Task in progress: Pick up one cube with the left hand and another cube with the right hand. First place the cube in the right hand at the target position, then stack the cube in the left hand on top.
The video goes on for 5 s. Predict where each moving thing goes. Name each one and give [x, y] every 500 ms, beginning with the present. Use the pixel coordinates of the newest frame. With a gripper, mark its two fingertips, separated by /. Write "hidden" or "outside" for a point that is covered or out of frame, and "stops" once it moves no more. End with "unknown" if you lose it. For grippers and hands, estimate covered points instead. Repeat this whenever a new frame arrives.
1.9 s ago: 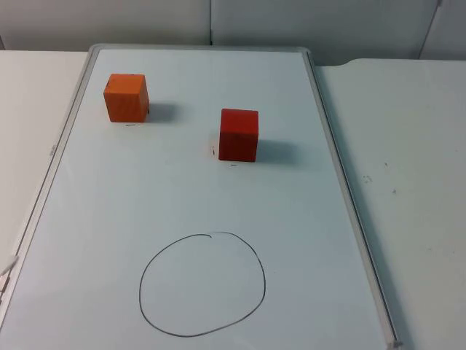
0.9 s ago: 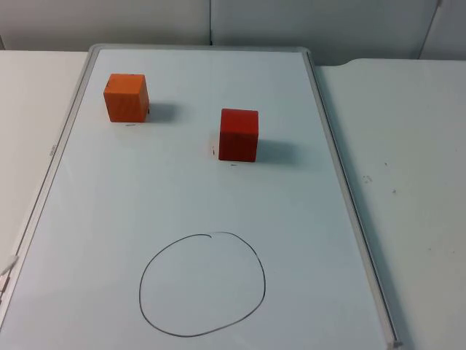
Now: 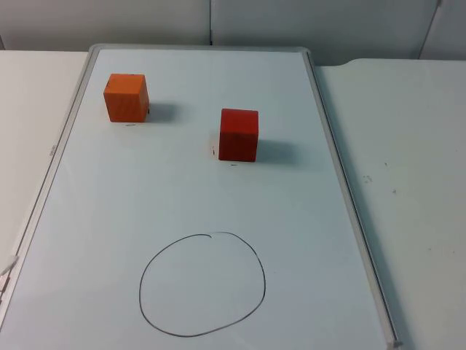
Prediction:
right gripper: outside outside outside outside outside [218, 109]/[301, 111] [219, 121]/[286, 123] [219, 133]/[271, 136] outside outside outside

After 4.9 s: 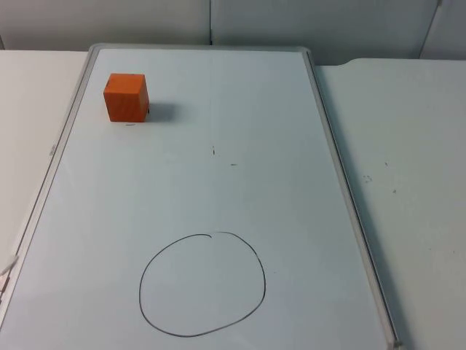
orange cube: [127, 98] [127, 98] [127, 98] [127, 98] [127, 98] [127, 98] [127, 98] [127, 98] [127, 98] [119, 98] [106, 29]
left gripper: outside outside outside outside outside [83, 45]/[166, 50] [87, 80]/[160, 87] [79, 90]/[150, 94] [83, 91]/[153, 96] [91, 103]/[141, 108] [81, 35]/[129, 42]

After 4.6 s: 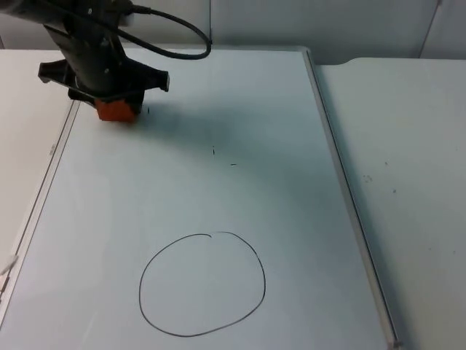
red cube: hidden hidden hidden hidden hidden [399, 106] [294, 191] [227, 254] [209, 276] stops
orange cube: [116, 98] [103, 10] hidden hidden hidden hidden hidden hidden hidden hidden hidden
left gripper: [94, 106]/[136, 112] [78, 16]/[127, 23] outside outside outside outside outside outside outside outside outside
right gripper: outside outside outside outside outside [395, 66]/[379, 131] [274, 163]/[293, 216] [197, 236]/[232, 281] [178, 262]/[210, 305] [168, 258]/[202, 304] [160, 241]/[197, 291]

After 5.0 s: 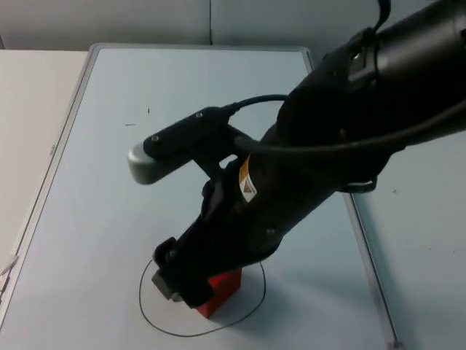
orange cube: hidden hidden hidden hidden [1, 28] [118, 89] [201, 182] [208, 220] [208, 233] [208, 243] [207, 243]
left gripper: outside outside outside outside outside [131, 152]/[173, 85] [192, 220]/[234, 162] [203, 255]/[238, 202] [207, 271]/[240, 217] [209, 275]/[242, 221] [203, 236]/[239, 179]
right gripper: [159, 255]/[195, 303] [167, 87]/[215, 159] outside outside outside outside outside outside outside outside outside

